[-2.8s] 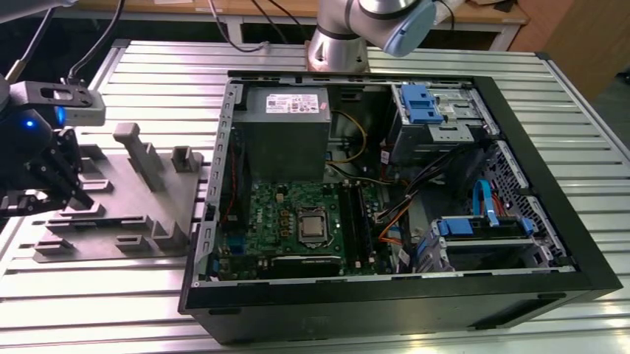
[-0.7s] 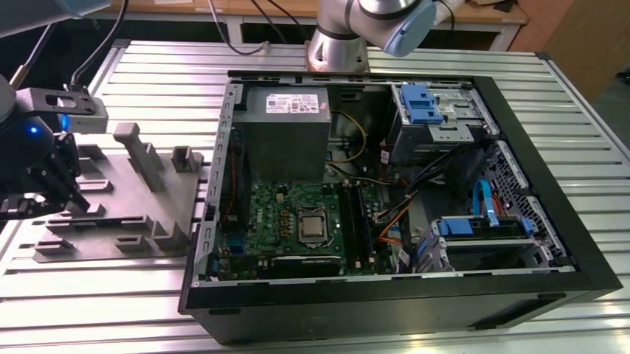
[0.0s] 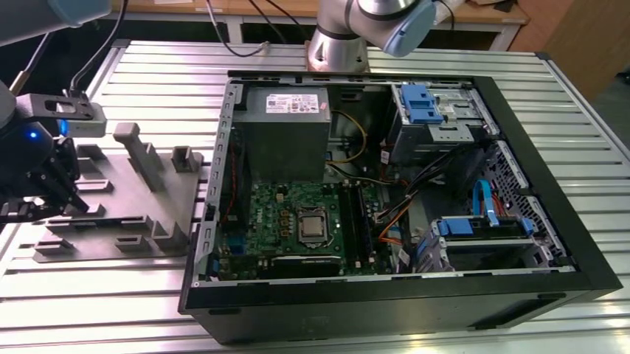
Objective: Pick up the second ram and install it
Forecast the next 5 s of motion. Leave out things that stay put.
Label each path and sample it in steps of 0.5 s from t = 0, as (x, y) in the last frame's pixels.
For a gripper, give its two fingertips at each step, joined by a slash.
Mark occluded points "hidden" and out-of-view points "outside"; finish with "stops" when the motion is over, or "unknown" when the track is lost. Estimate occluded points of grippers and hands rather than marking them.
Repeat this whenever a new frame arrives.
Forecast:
gripper: (84, 223)/(84, 223) (86, 226)/(86, 226) (87, 226)/(87, 226) (87, 226)/(87, 227) (89, 220)/(85, 233) (90, 219)/(84, 235) (93, 221)/(87, 238) (95, 223)/(90, 239) stops

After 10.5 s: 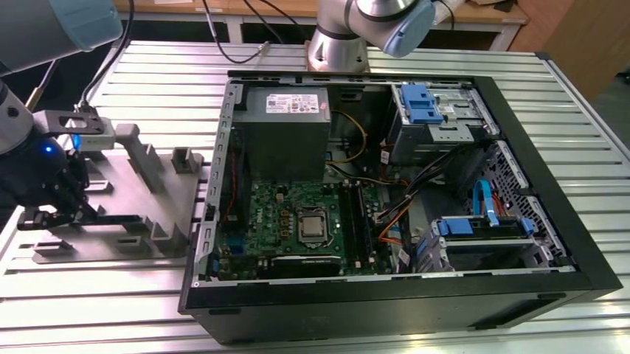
RAM stick: (93, 221) (90, 219) (87, 214) (83, 209) (79, 203) (73, 195) (67, 187) (60, 180) (53, 172) (46, 164) (39, 156)
gripper: (93, 229)/(93, 230) (91, 227)/(91, 228) (86, 222)/(86, 223) (81, 217)/(80, 218) (74, 211)/(74, 212) (68, 204)/(67, 205) (61, 197)/(60, 198) (54, 190)/(54, 191) (46, 182)/(45, 183) (38, 174)/(37, 174) (30, 166)/(30, 167)

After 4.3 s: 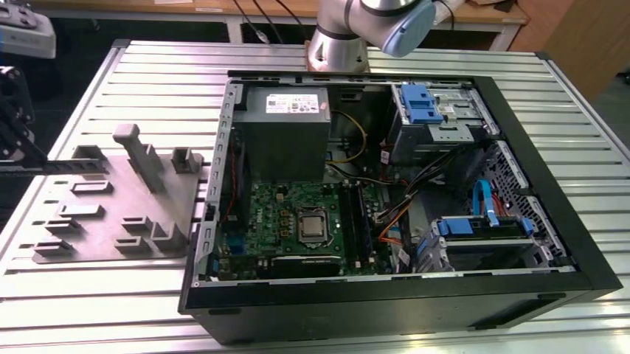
RAM stick: (49, 167) (42, 159) (35, 152) (30, 147) (26, 143) (21, 138) (20, 135) (29, 135) (43, 135) (58, 135) (72, 135)
gripper: (41, 177)/(40, 178) (33, 169)/(33, 170) (26, 162)/(25, 163) (18, 154)/(17, 155) (11, 148)/(11, 149) (11, 147)/(10, 148) (13, 147)/(12, 148) (22, 147)/(21, 148) (37, 147)/(36, 148) (55, 146)/(55, 147) (72, 146)/(72, 147)

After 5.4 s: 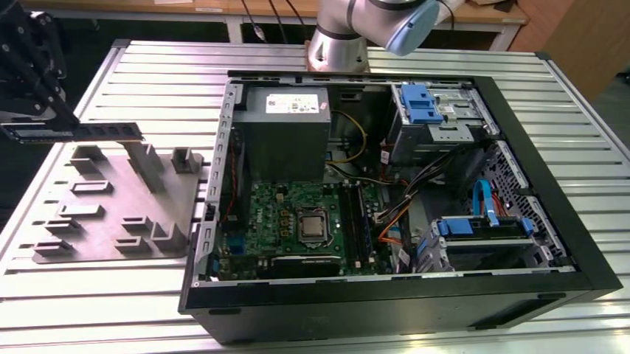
RAM stick: (73, 133) (72, 131) (82, 130) (100, 130) (119, 130) (137, 130) (154, 130) (175, 130) (196, 130) (218, 130) (238, 130)
gripper: (72, 143)/(71, 144) (70, 141)/(70, 142) (80, 140)/(80, 142) (98, 140)/(97, 141) (117, 140)/(117, 141) (133, 139)/(133, 140) (151, 139)/(151, 140) (172, 139)/(172, 140) (193, 138)/(193, 139) (214, 138)/(214, 139) (235, 137)/(234, 138)

